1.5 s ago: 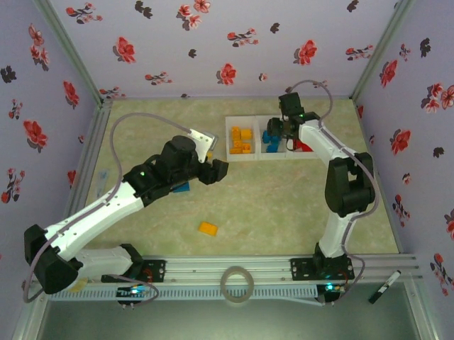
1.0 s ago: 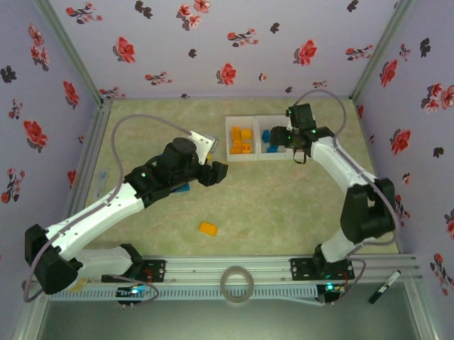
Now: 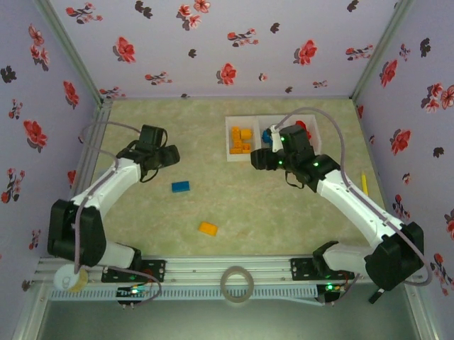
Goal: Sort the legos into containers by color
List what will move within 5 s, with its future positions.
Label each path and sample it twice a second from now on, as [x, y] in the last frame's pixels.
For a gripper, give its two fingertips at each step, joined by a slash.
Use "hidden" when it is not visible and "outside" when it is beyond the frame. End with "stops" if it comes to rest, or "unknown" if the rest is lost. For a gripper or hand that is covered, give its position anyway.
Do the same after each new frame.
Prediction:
small blue lego brick: hidden hidden hidden [167, 158] hidden hidden hidden [269, 141] stops
robot's left gripper: [157, 160]/[173, 154] [155, 162]/[170, 157] [156, 160]/[170, 156] [161, 159]/[170, 157] [197, 135]/[207, 135] [236, 125]/[245, 126] [258, 131]/[267, 132] [260, 130]/[274, 131] [251, 125]/[266, 126] [211, 140]/[227, 142] [158, 153]/[175, 150]
robot's right gripper: [254, 155]/[270, 152] [253, 161]/[269, 157] [254, 161]/[270, 157] [258, 160]/[274, 157] [271, 155]/[289, 155] [287, 156]/[305, 159] [290, 159]/[308, 163] [291, 161]/[309, 165] [289, 162]/[307, 166] [264, 170]/[282, 169] [215, 183]/[231, 180]

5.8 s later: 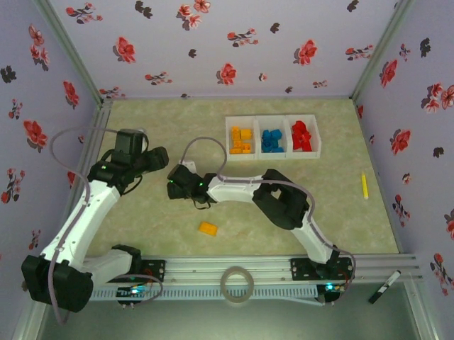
robot's left gripper: [144, 160]/[162, 155] [143, 160]/[161, 155] [143, 161]/[160, 156] [143, 161]/[160, 156] [145, 163]/[162, 158] [146, 163]/[164, 158] [149, 164]/[167, 159] [160, 167]/[179, 164] [183, 207]/[201, 208] [196, 232]/[215, 231] [203, 234]/[221, 232]
robot's right gripper: [174, 189]/[192, 186] [171, 188]/[190, 185] [178, 185]/[193, 183] [214, 168]/[229, 165] [259, 134]/[276, 135] [266, 129]/[280, 130] [264, 121]/[282, 123] [271, 124]/[291, 126] [269, 139]/[289, 140] stops

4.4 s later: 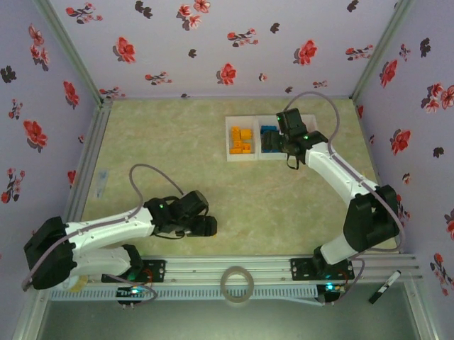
orange lego brick: [208, 228] [210, 227] [212, 227] [215, 223] [219, 217] hidden [238, 135] [236, 134] stops
robot's left gripper: [194, 229]/[213, 228] [204, 234]/[221, 232] [206, 224]/[221, 223] [210, 222]/[220, 224] [215, 211]/[222, 213] [228, 158]/[235, 160] [240, 125]/[246, 127] [239, 124]/[253, 128] [225, 108]/[243, 113] [218, 104]/[239, 105] [208, 96]/[236, 101]
robot's right gripper: [269, 141]/[288, 142] [269, 141]/[289, 143] [271, 141]/[291, 142] [273, 142]/[293, 144] [288, 148]/[310, 150] [304, 153]/[328, 157] [304, 151]/[327, 158] [298, 157]/[320, 164] [291, 151]/[313, 156] [283, 142]/[309, 147] [287, 137]/[312, 143]

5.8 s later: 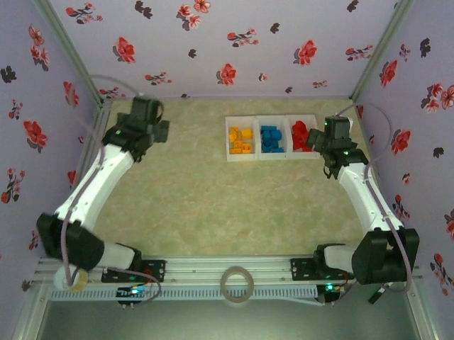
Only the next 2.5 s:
robot's left gripper: [128, 120]/[158, 124] [105, 152]/[133, 147] [122, 168]/[146, 164] [127, 159]/[151, 158] stops
robot's right gripper: [316, 137]/[342, 146] [315, 138]/[340, 146] [313, 146]/[339, 153] [314, 148]/[339, 155] [309, 155]/[333, 161] [305, 155]/[328, 160]

